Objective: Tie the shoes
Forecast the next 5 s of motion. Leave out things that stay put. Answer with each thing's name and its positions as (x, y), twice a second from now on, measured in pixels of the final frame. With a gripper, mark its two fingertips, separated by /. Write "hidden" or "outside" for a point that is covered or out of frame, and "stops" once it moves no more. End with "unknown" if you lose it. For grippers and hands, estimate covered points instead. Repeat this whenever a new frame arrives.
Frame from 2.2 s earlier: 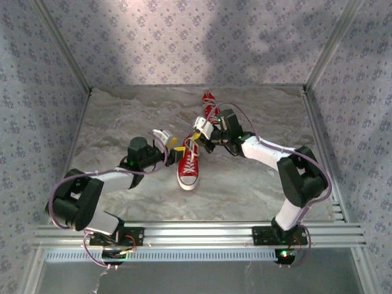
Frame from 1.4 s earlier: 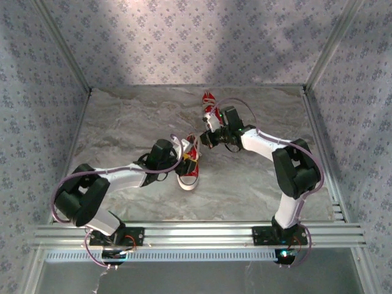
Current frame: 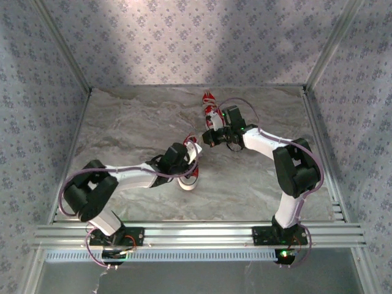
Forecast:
robot's left gripper: (196, 160)/(196, 160) (174, 154)/(174, 154) (158, 150)/(158, 150) (199, 176)/(199, 176) (197, 164)/(213, 175) (151, 150)/(170, 149) (136, 151)/(154, 143) (136, 153)/(153, 145) (138, 151)/(156, 142) (148, 140)/(168, 143) (158, 139)/(169, 148)
robot's right gripper: (202, 138)/(202, 138) (204, 137)/(204, 137) (208, 135)/(208, 134) (186, 114)/(186, 114) (174, 124)/(189, 117) (209, 135)/(228, 128) (202, 150)/(211, 139) (197, 152)/(203, 143) (201, 149)/(201, 149) stops

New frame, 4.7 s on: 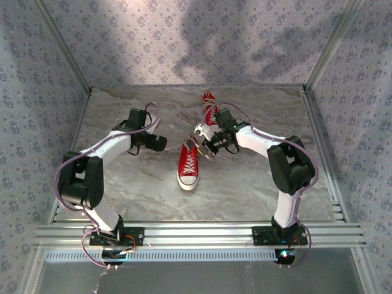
robot's left gripper: (145, 137)/(163, 143) (161, 141)/(171, 151) (165, 144)/(171, 153) (165, 148)/(165, 148) (153, 143)/(153, 143) (143, 153)/(143, 153) (131, 164)/(131, 164) (130, 168)/(130, 168) (128, 164)/(142, 158) (166, 148)/(184, 153) (187, 142)/(198, 149)
robot's right gripper: (199, 150)/(199, 150) (199, 150)/(199, 150) (199, 151)/(199, 150) (204, 149)/(204, 149) (213, 148)/(213, 148) (224, 148)/(224, 148) (235, 149)/(236, 149) (237, 153)/(237, 153) (223, 144)/(223, 144) (208, 129)/(208, 129) (208, 127)/(208, 127)

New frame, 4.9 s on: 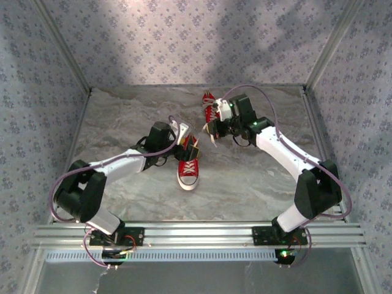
white shoelace: (193, 152) (192, 152) (193, 153) (189, 156) (185, 159) (185, 159) (185, 159) (186, 160) (186, 160) (186, 158) (189, 156)
robot's left gripper: (185, 142)/(198, 150) (194, 145)/(194, 145) (188, 142)/(188, 142) (186, 143)/(186, 143) (188, 140)/(188, 140) (186, 141)/(186, 141) (186, 141)/(186, 141) (187, 141)/(187, 141) (188, 142)/(188, 142) (189, 145)/(189, 145) (189, 146)/(189, 146)
robot's right gripper: (208, 127)/(208, 127) (210, 127)/(210, 127) (210, 151)/(212, 150) (207, 152)/(217, 147) (163, 184)/(169, 173) (144, 168)/(150, 159) (148, 167)/(154, 158) (149, 168)/(149, 168) (152, 169)/(153, 169) (176, 157)/(176, 157) (194, 149)/(194, 149)

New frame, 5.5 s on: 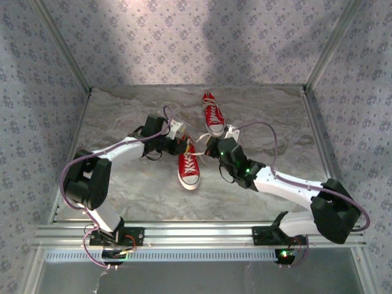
robot's right gripper: (210, 138)/(211, 138) (198, 125)/(199, 125) (181, 127)/(181, 127) (173, 137)/(175, 136) (190, 130)/(196, 129) (183, 168)/(191, 161) (162, 174)/(163, 163) (166, 167)/(164, 158) (169, 160)/(166, 152) (171, 157)/(170, 157) (162, 160)/(161, 160)

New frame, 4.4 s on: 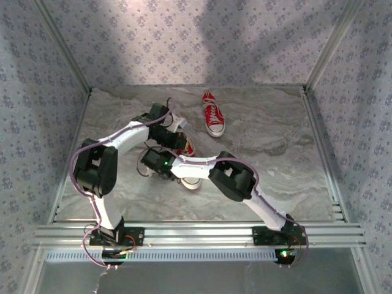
robot's right gripper: (171, 156)/(171, 156) (161, 160)/(161, 160) (166, 165)/(165, 155) (170, 162)/(168, 152) (172, 159)/(169, 149) (173, 156)/(171, 150) (173, 153)/(172, 153) (167, 157)/(167, 157) (169, 163)/(169, 163) (177, 170)/(177, 170) (183, 159)/(183, 159)

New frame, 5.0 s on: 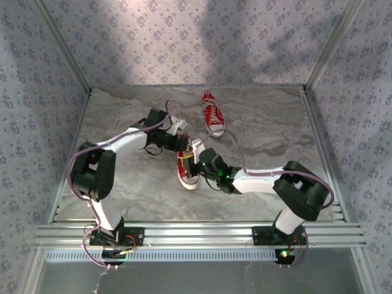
robot's right gripper: (183, 159)/(183, 159) (194, 157)/(194, 157) (194, 161)/(194, 161) (180, 164)/(180, 164) (196, 168)/(196, 168) (204, 167)/(204, 167) (195, 168)/(195, 168) (198, 161)/(198, 161) (205, 154)/(211, 155) (207, 162)/(214, 163) (198, 175)/(208, 173)

